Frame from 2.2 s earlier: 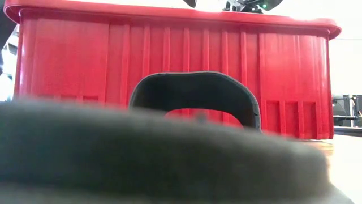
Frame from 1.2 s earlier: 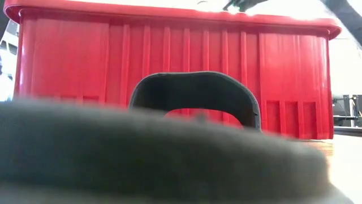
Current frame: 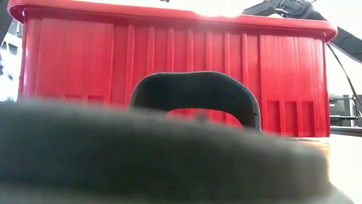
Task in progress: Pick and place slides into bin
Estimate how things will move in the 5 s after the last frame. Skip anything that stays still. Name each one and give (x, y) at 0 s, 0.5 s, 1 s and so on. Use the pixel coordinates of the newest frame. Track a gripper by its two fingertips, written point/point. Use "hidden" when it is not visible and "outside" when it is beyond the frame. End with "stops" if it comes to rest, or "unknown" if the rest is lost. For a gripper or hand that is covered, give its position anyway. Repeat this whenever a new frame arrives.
right gripper: (195, 48)/(209, 48) (193, 48)/(207, 48) (194, 48)/(208, 48) (193, 46)/(208, 46) (201, 39)/(217, 39) (211, 24)/(228, 24) outside outside outside (328, 18)/(348, 25) (326, 18)/(344, 27)

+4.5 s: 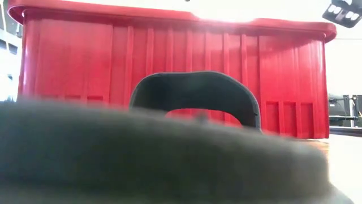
black slide sandal: (170, 148) (170, 148) (170, 130) (173, 102) (210, 73) (283, 3) (261, 0) hidden hidden hidden hidden
left gripper: outside (192, 80)/(209, 76) (191, 108)/(207, 103) outside outside outside outside outside outside outside outside
right gripper: (328, 18)/(348, 25) (326, 18)/(344, 27) (327, 19)/(344, 27) (330, 20)/(348, 28) outside outside outside (280, 4)/(292, 4) (271, 7)/(283, 8) (267, 9)/(276, 12) (261, 11)/(269, 15)

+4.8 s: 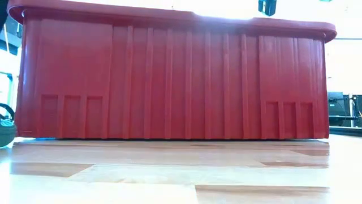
black slide sandal: hidden hidden hidden hidden (241, 3) (246, 13) (236, 20) hidden hidden hidden hidden
left gripper: outside outside outside outside outside outside outside outside (187, 31)/(196, 30) (177, 50)/(189, 50) (172, 57)/(187, 57)
right gripper: (262, 11)/(270, 15) (261, 11)/(269, 15) (259, 8)/(267, 13) (262, 7)/(269, 12) (260, 6)/(269, 10) (244, 9)/(256, 10) (236, 19)/(247, 21) (231, 30)/(242, 32) (225, 43)/(237, 45) (218, 57)/(229, 58) (218, 58)/(229, 59)

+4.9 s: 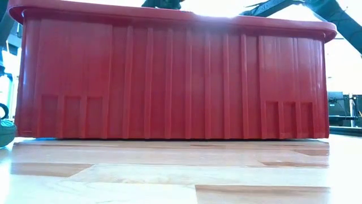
left gripper: (173, 57)/(187, 57) (172, 58)/(187, 58) (171, 58)/(187, 58) (169, 56)/(189, 56) (166, 53)/(189, 53) (163, 51)/(187, 51) (150, 49)/(173, 49) (143, 48)/(167, 48) stops
right gripper: (218, 58)/(229, 59) (218, 58)/(229, 59) (217, 58)/(231, 59) (215, 54)/(234, 55) (215, 45)/(235, 46) (214, 34)/(235, 35) (221, 40)/(243, 41) (227, 44)/(250, 46) (233, 48)/(256, 49) (232, 52)/(255, 53) (229, 57)/(252, 58)

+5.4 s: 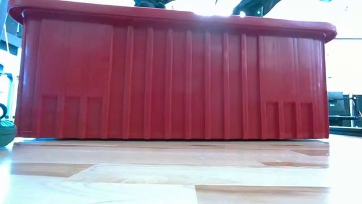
right gripper: (229, 57)/(252, 58) (233, 51)/(253, 52) (231, 52)/(251, 54) (229, 57)/(249, 58) (229, 60)/(249, 61) (229, 61)/(249, 62) (229, 61)/(249, 62) (232, 56)/(252, 57) (236, 49)/(256, 51) (242, 36)/(261, 39) (248, 21)/(268, 26)

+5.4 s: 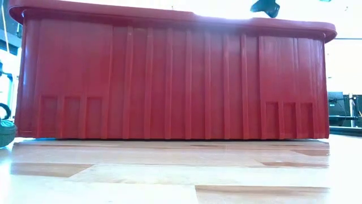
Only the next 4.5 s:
right gripper: (253, 10)/(273, 16) outside outside (281, 1)/(284, 2) (279, 2)/(283, 3) (277, 3)/(281, 4) (275, 3)/(279, 5) (275, 3)/(279, 5) (275, 3)/(280, 5) (274, 1)/(278, 2)

